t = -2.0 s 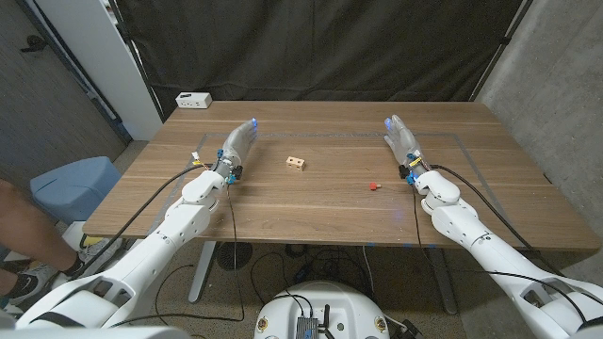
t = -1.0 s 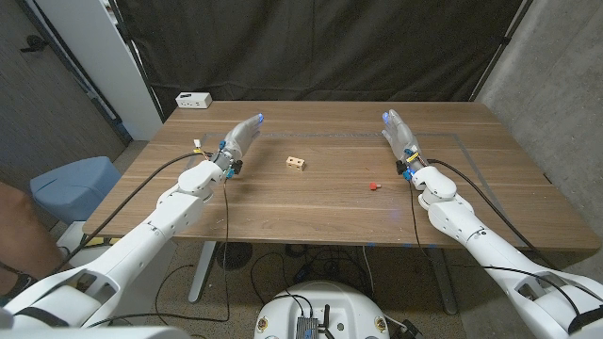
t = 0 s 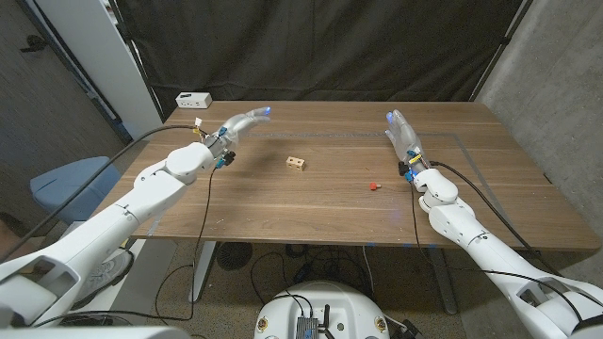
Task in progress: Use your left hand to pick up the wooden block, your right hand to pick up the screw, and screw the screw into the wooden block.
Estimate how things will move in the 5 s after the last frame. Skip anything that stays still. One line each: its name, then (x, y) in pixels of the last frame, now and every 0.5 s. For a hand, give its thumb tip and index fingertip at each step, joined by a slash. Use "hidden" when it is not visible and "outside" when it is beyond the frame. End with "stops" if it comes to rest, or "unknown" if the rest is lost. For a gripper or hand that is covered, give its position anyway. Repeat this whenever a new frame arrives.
left hand: (259, 124)/(269, 109) (265, 126)/(276, 110) (273, 130)/(285, 115) (282, 136)/(294, 121) (287, 141)/(299, 126) (289, 146)/(301, 129) (290, 149)/(304, 134) (291, 152)/(305, 137) (291, 154)/(304, 140) (289, 157)/(304, 143) (287, 159)/(303, 145)
right hand: (386, 132)/(389, 115) (388, 132)/(392, 116) (390, 133)/(394, 117) (392, 133)/(396, 117) (394, 133)/(398, 117) (395, 134)/(400, 118) (397, 136)/(402, 120) stops

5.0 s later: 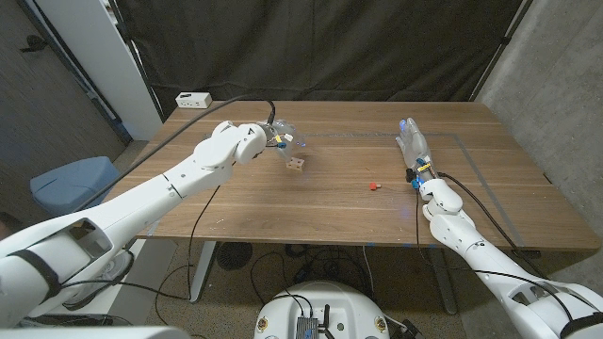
left hand: (287, 159)/(303, 145) (287, 162)/(302, 147) (288, 164)/(303, 149) (289, 166)/(304, 151) (290, 168)/(305, 153) (291, 170)/(305, 155) stops

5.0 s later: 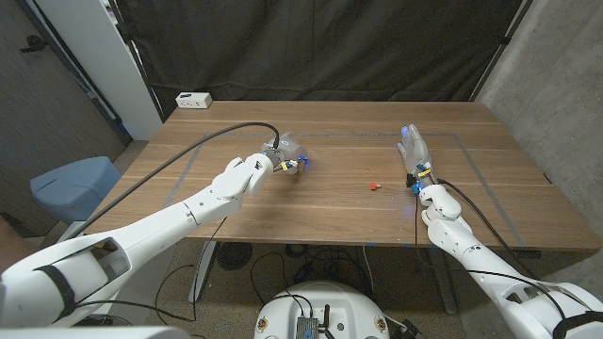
wooden block with holes: (296, 164) (296, 164) (296, 164) (296, 163) (297, 161) (300, 158) (304, 153) (308, 147) (314, 143) (321, 139) (327, 135)
left hand: (291, 172)/(304, 158) (291, 172)/(303, 158) (291, 171)/(301, 158) (292, 169)/(300, 157) (293, 167)/(301, 155) (296, 164)/(303, 151) (299, 159)/(307, 146) (303, 154)/(311, 142) (310, 150)/(315, 138) (318, 147)/(322, 134) (326, 144)/(328, 130)
right hand: (398, 144)/(404, 129) (397, 144)/(404, 129) (397, 143)/(403, 128) (398, 141)/(403, 125) (399, 140)/(403, 124) (400, 138)/(401, 122) (401, 137)/(399, 121) (401, 137)/(396, 121) (400, 134)/(395, 121) (397, 129)/(396, 120) (394, 132)/(399, 123)

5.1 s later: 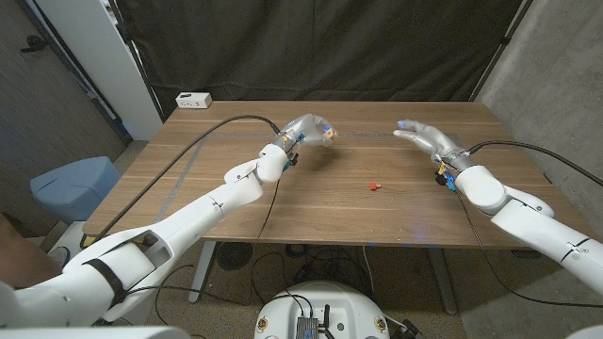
wooden block with holes: (329, 135) (336, 131) (341, 128) (345, 126) stops
left hand: (328, 143)/(329, 129) (334, 138)/(335, 125) (338, 135)/(338, 122) (342, 132)/(341, 121) (344, 130)/(342, 120) stops
right hand: (394, 133)/(399, 123) (393, 140)/(399, 127) (394, 147)/(399, 131) (396, 153)/(399, 134) (395, 159)/(396, 139) (394, 165)/(391, 144) (391, 169)/(387, 149) (389, 174)/(383, 154) (386, 179)/(379, 159) (383, 182)/(375, 163) (381, 185)/(373, 166)

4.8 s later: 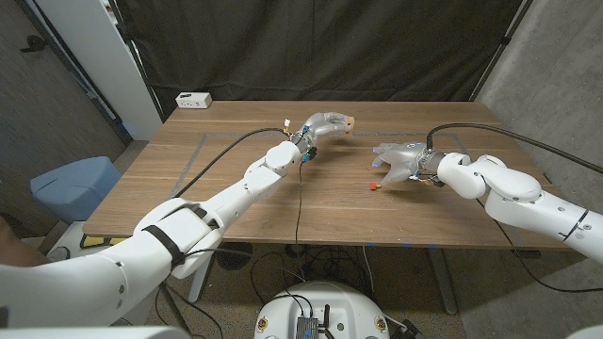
right hand: (382, 185)/(373, 165) (380, 186)/(372, 168) (378, 188)/(370, 170) (377, 191)/(370, 173) (376, 192)/(369, 174) (375, 194)/(368, 176) stops

